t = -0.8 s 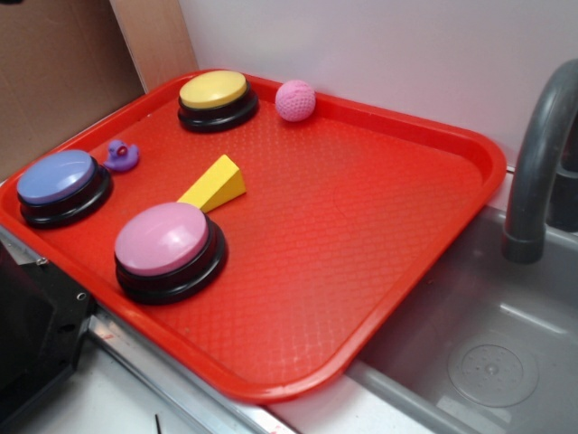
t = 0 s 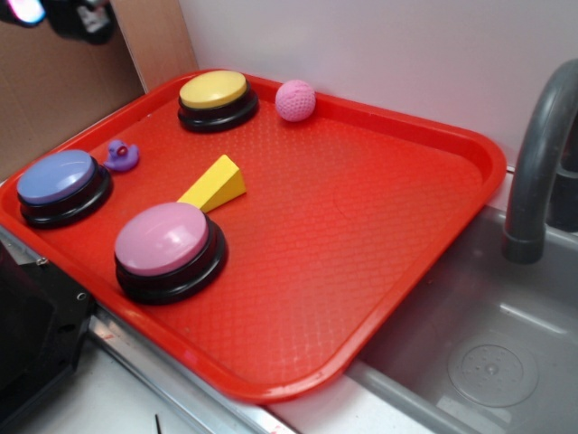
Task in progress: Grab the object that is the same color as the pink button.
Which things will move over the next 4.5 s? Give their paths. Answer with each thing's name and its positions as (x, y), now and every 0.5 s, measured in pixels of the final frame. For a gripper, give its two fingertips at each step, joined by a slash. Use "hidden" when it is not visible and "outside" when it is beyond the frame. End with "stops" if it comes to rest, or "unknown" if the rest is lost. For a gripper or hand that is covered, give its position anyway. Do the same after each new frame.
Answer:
pink crocheted ball: (295, 100) (295, 100) (295, 100) (295, 100) (295, 100) (294, 100) hidden (288, 99) (288, 99) (280, 79)
robot's right gripper: (54, 24)/(109, 37) (115, 41)/(171, 52) (122, 58)/(178, 68) (179, 104)/(228, 117) (248, 93)/(293, 111) (270, 102)/(312, 120) (269, 98)/(311, 118) (281, 102)/(319, 122) (291, 108)/(310, 119) (279, 93)/(291, 100)

